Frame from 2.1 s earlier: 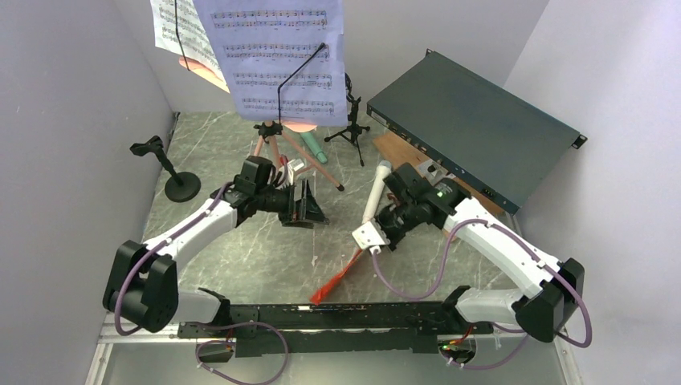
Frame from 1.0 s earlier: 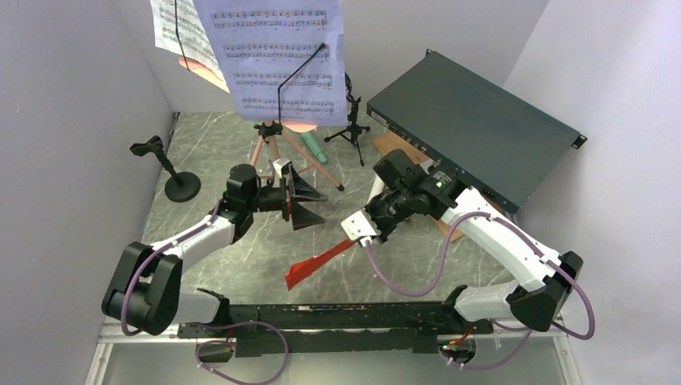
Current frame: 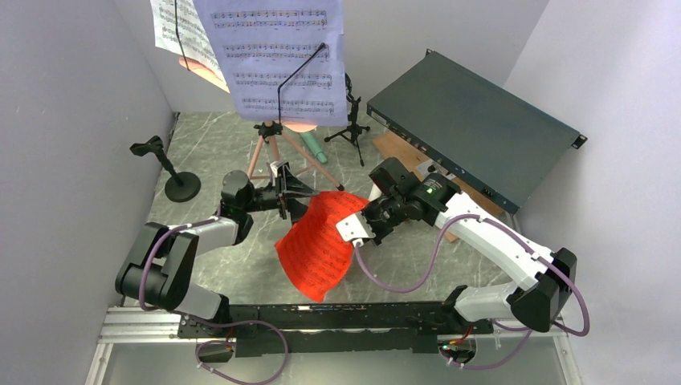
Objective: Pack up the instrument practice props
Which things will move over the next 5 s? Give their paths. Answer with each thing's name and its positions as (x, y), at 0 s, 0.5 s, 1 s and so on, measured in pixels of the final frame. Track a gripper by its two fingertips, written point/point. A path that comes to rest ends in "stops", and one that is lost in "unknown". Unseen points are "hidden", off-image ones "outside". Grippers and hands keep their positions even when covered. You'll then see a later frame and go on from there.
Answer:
red music sheet: (321, 240) (317, 236) (279, 224) (241, 211) (217, 182) (203, 148) (210, 134) (208, 136) (211, 144) (213, 160) (212, 161)
robot's left gripper: (322, 214)/(320, 194) (319, 218)/(321, 206) (307, 215)/(307, 215) (241, 210)/(241, 210) (196, 180)/(196, 180) (187, 140)/(187, 140) (202, 123)/(202, 123) (202, 126)/(202, 126) (192, 125)/(202, 123) (171, 122)/(192, 118) (175, 158)/(204, 148)
robot's right gripper: (355, 234)/(355, 234) (353, 227)/(353, 227) (355, 237)/(348, 219) (368, 249)/(359, 219) (369, 252)/(359, 222) (369, 254)/(359, 225) (369, 255)/(359, 226) stops

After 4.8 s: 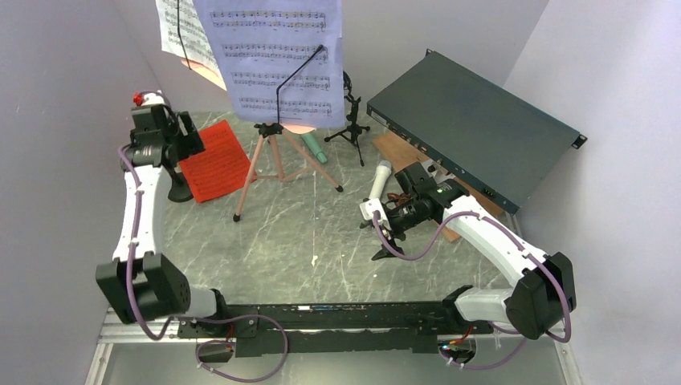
lavender music sheet: (278, 56) (278, 56) (278, 56) (278, 56) (273, 56) (273, 56) (275, 56) (270, 50) (219, 43) (172, 54) (164, 108)
robot's left gripper: (169, 155)/(198, 144) (216, 169)/(240, 165) (207, 111)/(230, 116) (219, 79)/(227, 77) (239, 72)/(241, 74) (229, 71)/(241, 79) (232, 61)/(242, 71) (232, 61)/(232, 61) (170, 60)/(170, 60) (155, 82)/(155, 82) (158, 148)/(158, 148)

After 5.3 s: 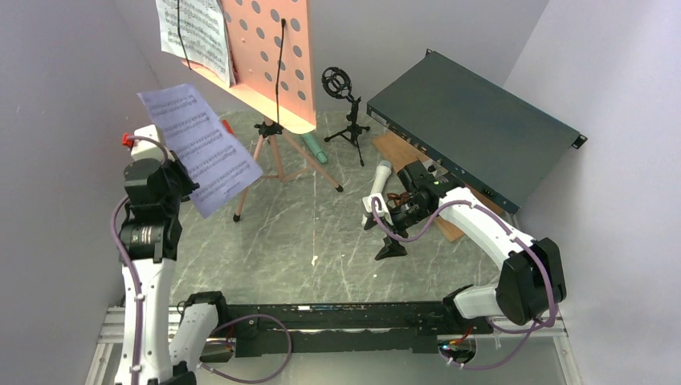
lavender music sheet: (200, 148) (197, 144) (194, 140) (209, 163) (210, 165) (215, 160) (211, 134) (204, 152) (203, 159) (202, 166) (202, 168)
robot's left gripper: (183, 167)/(183, 167) (193, 156)/(193, 156) (193, 140)/(193, 140) (193, 157)/(193, 157) (191, 161)/(191, 161) (204, 145)/(204, 145) (205, 139)/(205, 139) (192, 152)/(192, 152) (191, 164)/(201, 159) (177, 166)/(199, 157) (199, 174)/(225, 164)

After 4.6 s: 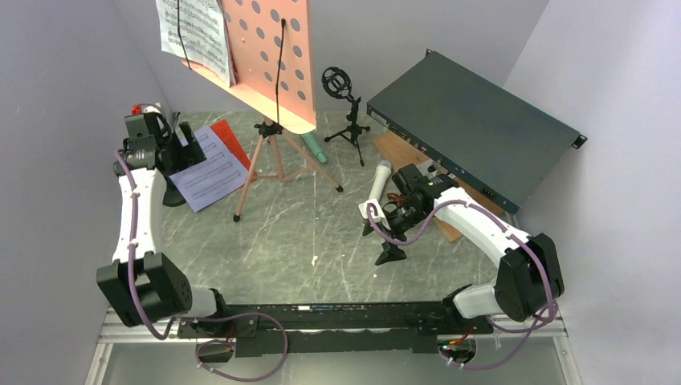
white music sheet: (196, 32) (196, 32) (196, 32) (196, 32) (200, 34) (210, 37) stops
pink tripod music stand: (266, 90) (266, 90) (266, 90) (267, 91) (271, 92) (284, 95) stops
robot's left gripper: (173, 169)/(202, 157) (210, 168)/(234, 163) (239, 164)/(260, 166) (247, 163)/(267, 167) (259, 164)/(269, 166) (273, 165)/(282, 168) (256, 170)/(278, 174) (226, 148)/(255, 151) (206, 91)/(231, 90) (223, 91)/(249, 92) (230, 85)/(253, 87)

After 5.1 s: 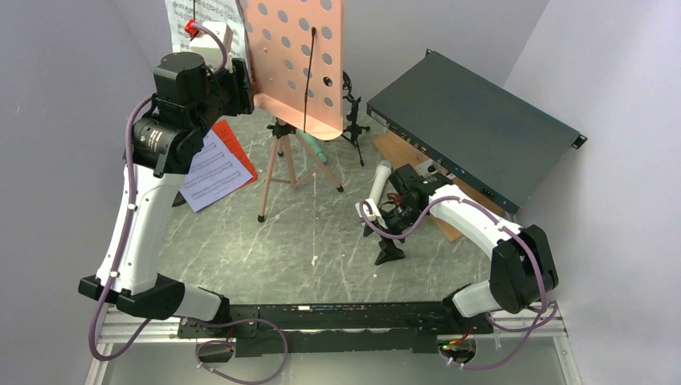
white music sheet: (210, 37) (210, 37) (210, 37) (210, 37) (208, 37) (209, 36) (221, 40) (235, 65) (262, 143) (281, 206) (285, 225)
robot's left gripper: (232, 86)/(253, 88) (228, 83)/(248, 85) (230, 81)/(250, 84) (233, 81)/(251, 84) (236, 82)/(248, 84) (238, 78)/(238, 78) (243, 79)/(243, 79) (257, 109)/(257, 109) (255, 176)/(255, 176) (287, 230)/(287, 230) (314, 235)/(314, 235)
robot's right gripper: (376, 263)/(365, 236) (376, 263)/(365, 237) (376, 263)/(365, 237) (376, 263)/(365, 237) (376, 263)/(365, 237) (376, 263)/(365, 237) (376, 263)/(365, 237) (376, 264)/(365, 237) (377, 265)/(365, 238) (373, 263)/(361, 237) (350, 242)/(349, 222)

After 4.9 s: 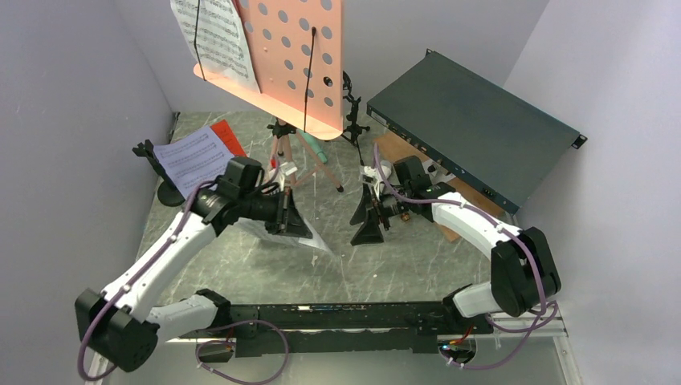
white music sheet: (283, 227) (300, 212) (303, 205) (308, 208) (306, 205) (309, 188) (309, 188) (308, 185) (305, 182) (301, 177) (299, 176)
robot's left gripper: (311, 235)/(311, 235) (324, 221)/(324, 221) (332, 219)/(332, 219) (334, 213)/(335, 212) (322, 224)/(328, 197) (301, 235)/(313, 221) (296, 228)/(301, 216) (300, 221)/(300, 207) (295, 214)/(294, 199) (293, 207)/(290, 197) (287, 206)/(289, 197)
robot's right gripper: (351, 242)/(349, 223) (346, 248)/(344, 220) (337, 243)/(340, 214) (339, 219)/(343, 209) (345, 206)/(345, 205) (348, 201)/(348, 201) (345, 202)/(345, 202) (343, 196)/(343, 196) stops

